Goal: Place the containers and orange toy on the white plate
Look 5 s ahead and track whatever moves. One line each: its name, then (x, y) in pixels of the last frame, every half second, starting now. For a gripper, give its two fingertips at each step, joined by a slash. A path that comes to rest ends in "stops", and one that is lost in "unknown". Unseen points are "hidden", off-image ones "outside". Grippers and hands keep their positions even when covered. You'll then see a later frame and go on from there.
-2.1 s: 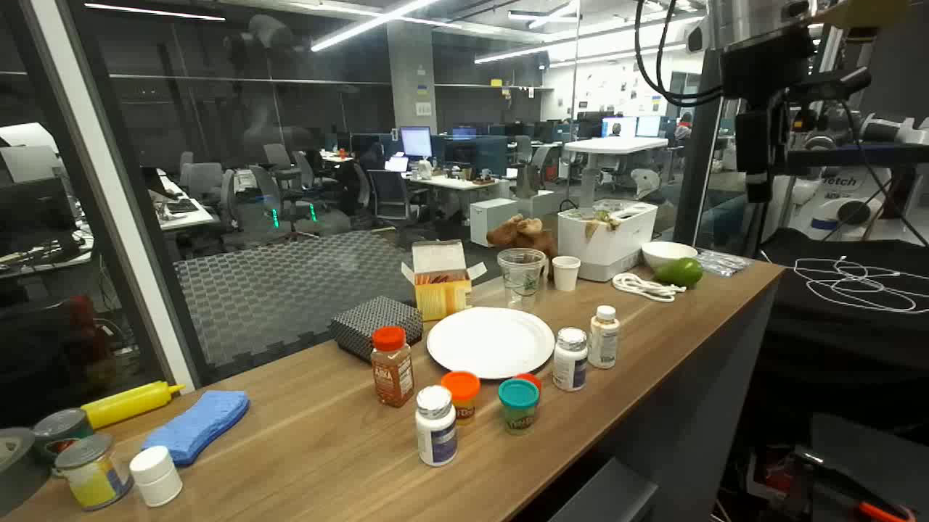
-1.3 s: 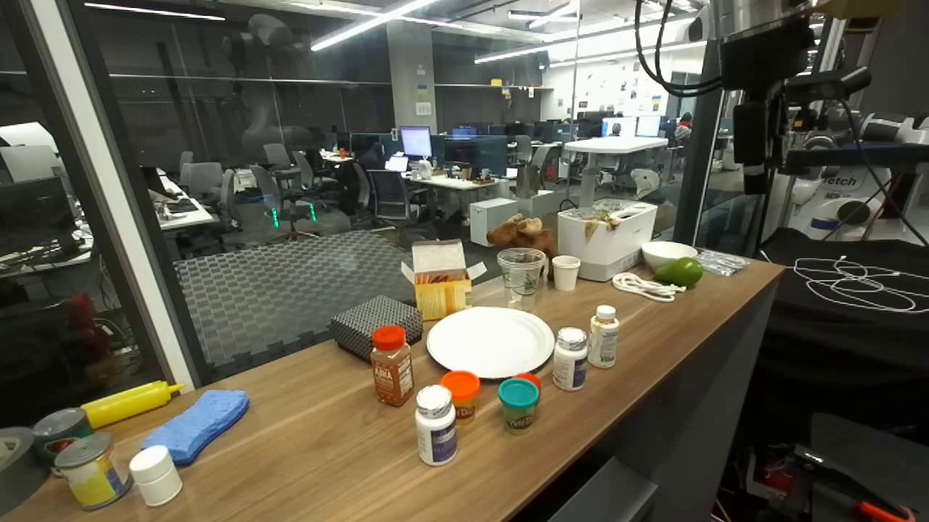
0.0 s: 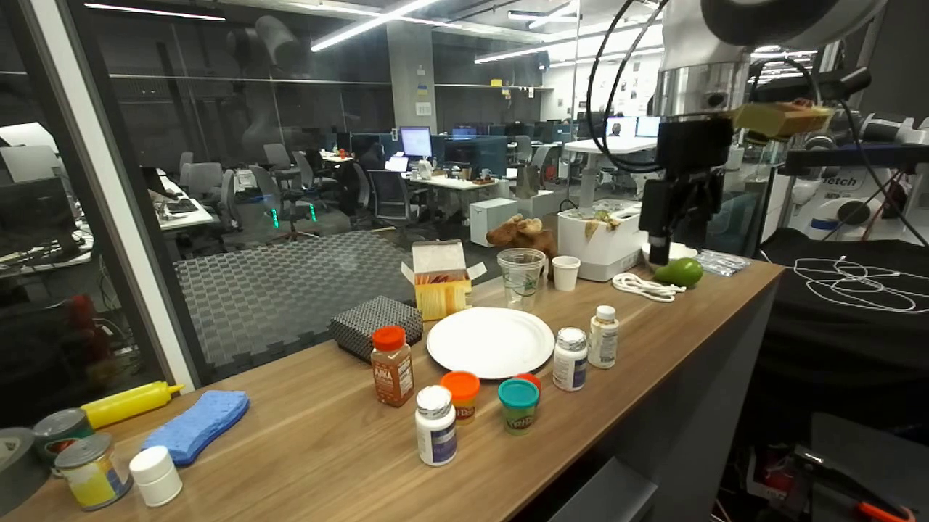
small white bottle with pale label: (602, 336) (602, 336) (602, 336) (602, 337) (595, 331) (572, 306) (528, 300) (494, 309) (482, 309) stops
gripper: (694, 248)/(661, 264) (650, 293)/(608, 301) (631, 311)/(587, 319) (610, 314)/(587, 318) (603, 315)/(588, 317) (576, 282)/(560, 285) (531, 273)/(516, 277) (494, 290)/(480, 294) (483, 288)/(468, 292) (484, 282)/(445, 292) (501, 254)/(457, 269)

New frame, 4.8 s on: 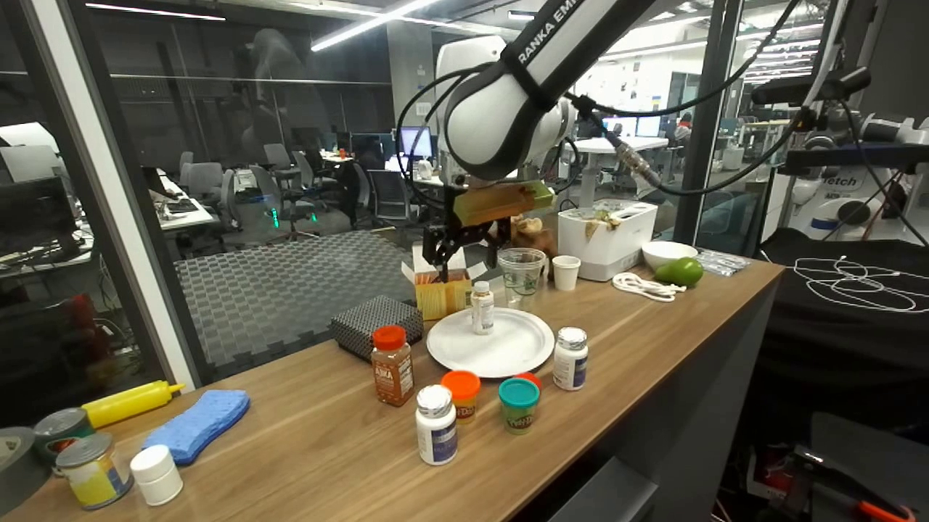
white pill bottle with blue label: (570, 360) (570, 360) (570, 360) (570, 360) (570, 360) (568, 354) (564, 346) (558, 327) (540, 307) (524, 308) (512, 310)
gripper: (490, 266)/(447, 280) (534, 255)/(489, 274) (596, 294)/(554, 313) (605, 318)/(565, 333) (602, 334)/(563, 349) (587, 345)/(566, 355) (579, 338)/(559, 351) (572, 315)/(551, 328) (548, 287)/(526, 297) (535, 296)/(514, 303) (527, 302)/(505, 306)

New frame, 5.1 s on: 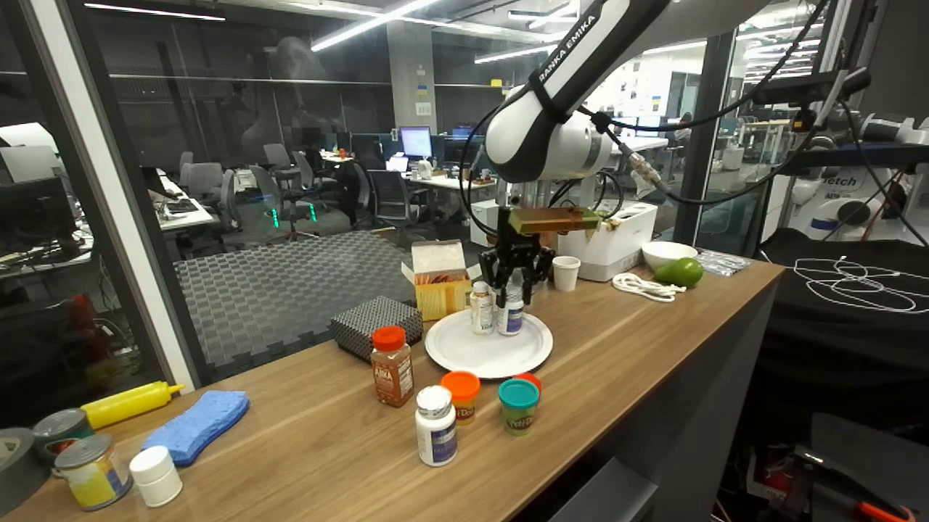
Play-Doh tub with teal lid: (518, 403) (518, 403) (518, 403) (518, 403) (518, 403) (516, 405) (511, 408) (505, 411) (505, 388) (506, 353) (513, 334)
gripper: (525, 304)/(503, 308) (527, 300)/(489, 306) (522, 288)/(478, 301) (559, 325)/(509, 348) (564, 365)/(513, 385) (561, 388)/(512, 411) (549, 397)/(502, 423) (526, 407)/(493, 431) (515, 400)/(493, 417) (516, 363)/(492, 379) (529, 311)/(506, 320)

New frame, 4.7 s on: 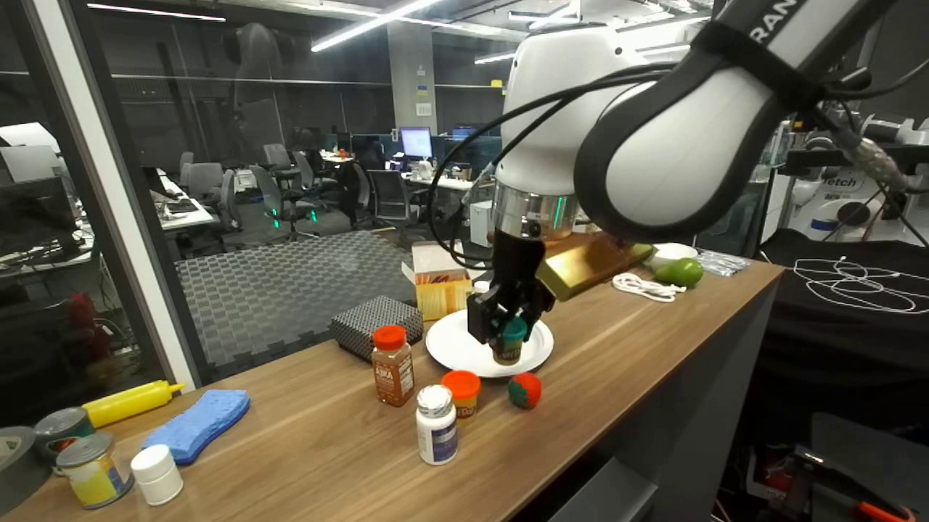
Play-Doh tub with teal lid: (507, 341) (516, 331) (525, 322) (529, 333) stops
gripper: (519, 340)/(495, 354) (534, 309)/(511, 318) (538, 324)/(516, 331) (542, 335)/(519, 341) (548, 331)/(510, 341) (531, 319)/(490, 341) (514, 303)/(473, 330) (517, 335)/(479, 367) (513, 362)/(470, 392) (503, 376)/(458, 404) (490, 378)/(444, 406)

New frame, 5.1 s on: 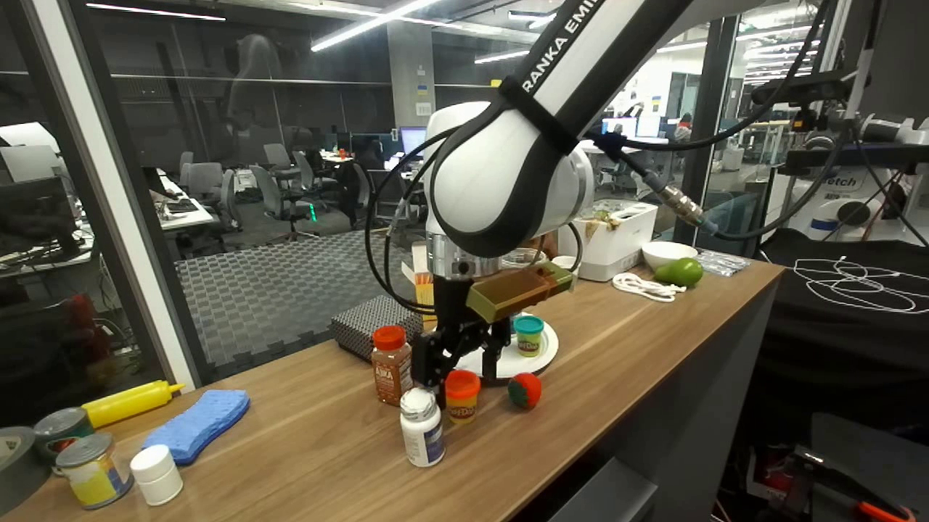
Play-Doh tub with orange lid: (460, 394) (455, 398) (448, 386) (459, 329) (486, 316) (495, 321) (495, 330) stops
gripper: (488, 379)/(442, 407) (467, 388)/(438, 405) (458, 381)/(432, 395) (468, 321)/(443, 332) (499, 305)/(475, 314) (506, 316)/(483, 325) (509, 315)/(475, 327) (505, 311)/(463, 325) (460, 295)/(411, 313) (439, 311)/(389, 341) (438, 319)/(400, 352)

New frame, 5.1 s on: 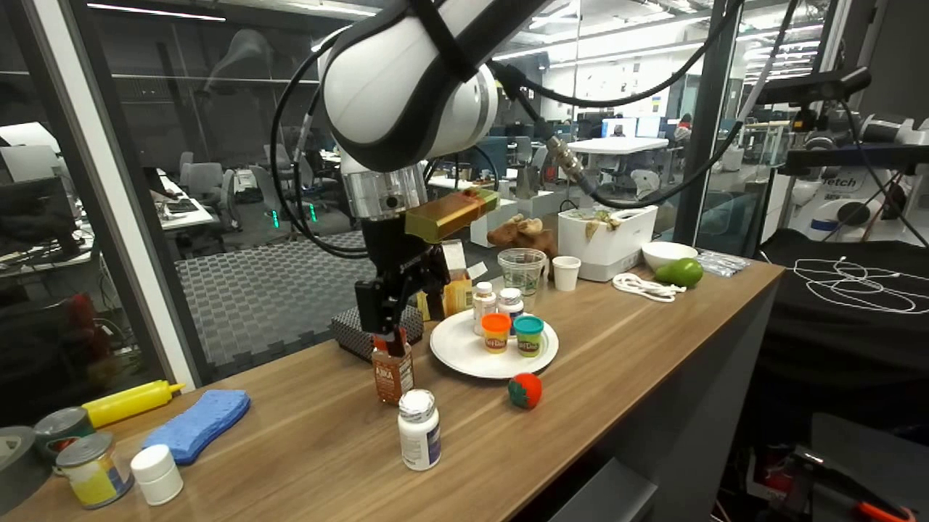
spice jar with red lid: (392, 367) (392, 367) (392, 367) (387, 370) (375, 363) (374, 321) (406, 282) (448, 276) (466, 282) (463, 291) (456, 294)
gripper: (437, 320)/(400, 354) (429, 327)/(397, 359) (415, 334)/(381, 366) (404, 343)/(381, 364) (393, 342)/(373, 358) (384, 301)/(361, 314) (421, 256)/(399, 268) (467, 253)/(446, 265) (480, 262)/(459, 271) (479, 273)/(457, 282) (472, 276)/(451, 284)

